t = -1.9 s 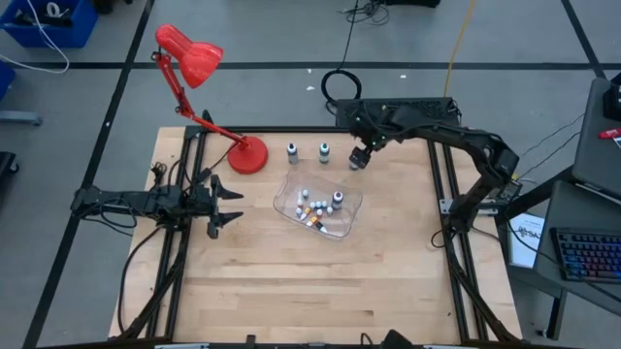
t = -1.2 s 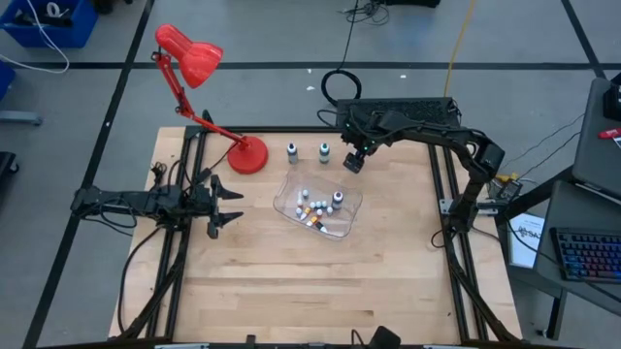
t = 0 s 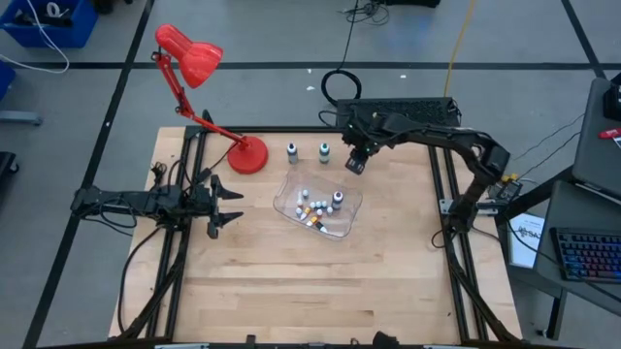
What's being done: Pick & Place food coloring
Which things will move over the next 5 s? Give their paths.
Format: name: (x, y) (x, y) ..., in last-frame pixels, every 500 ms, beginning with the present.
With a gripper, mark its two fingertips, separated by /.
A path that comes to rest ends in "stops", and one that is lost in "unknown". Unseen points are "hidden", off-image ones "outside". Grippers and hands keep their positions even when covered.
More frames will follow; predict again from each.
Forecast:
blue food coloring bottle: hidden (349, 180) hidden hidden hidden hidden (346, 213) stops
robot's right gripper: (353, 156)/(355, 151) (352, 178)/(354, 171) (344, 204)/(345, 198) (339, 209)/(340, 203) (341, 211)/(341, 205) (335, 200)/(339, 182) (323, 140)/(329, 125) (322, 153)/(327, 139) (322, 152)/(327, 139) (321, 151)/(326, 140) (323, 146)/(325, 141)

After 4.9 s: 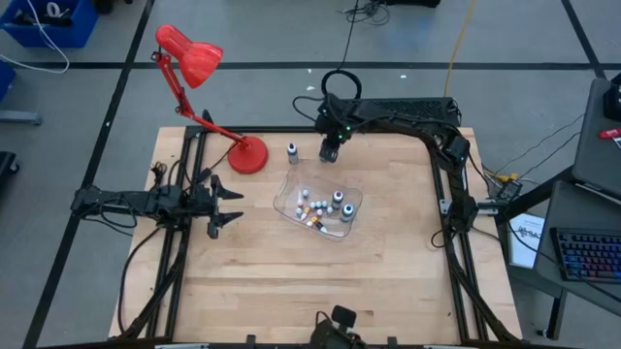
green food coloring bottle: (324, 153) (316, 171) hidden hidden hidden hidden (341, 230) stops
robot's right gripper: (323, 146)/(325, 141) (321, 155)/(322, 149) (329, 222)/(328, 215) (332, 225)/(332, 218) (336, 231)/(336, 225) (327, 215)/(330, 196) (306, 137)/(311, 122) (293, 154)/(297, 140) (289, 152)/(292, 138) (290, 153)/(293, 140) (289, 153)/(291, 145)

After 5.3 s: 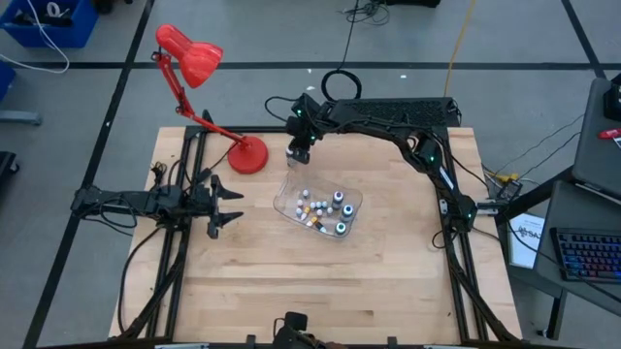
black food coloring bottle: (291, 156) (289, 157) (287, 158) (285, 160) (285, 163) (290, 173) (306, 192) (321, 211) (326, 217) (328, 219) (329, 221)
robot's right gripper: (289, 149)/(290, 146) (287, 156)/(289, 147) (284, 160)/(287, 148) (280, 161)/(282, 151) (279, 157)/(280, 152) (277, 162)/(277, 156) (298, 171)/(298, 163) (320, 209)/(319, 202) (322, 215)/(321, 209) (324, 218)/(323, 212) (325, 221)/(324, 215)

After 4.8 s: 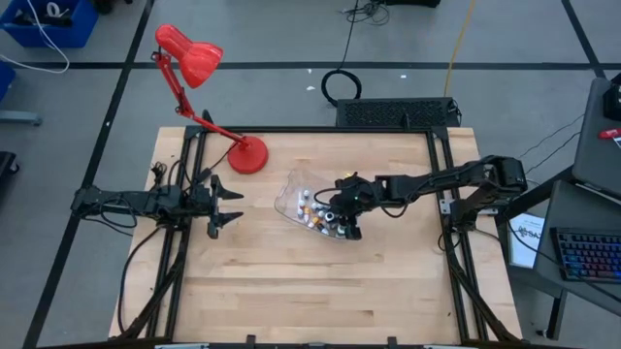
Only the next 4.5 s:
robot's right gripper: (326, 220)/(325, 214) (324, 222)/(323, 215) (326, 223)/(325, 205) (386, 197)/(386, 176) (397, 185)/(402, 168) (388, 190)/(394, 173) stops

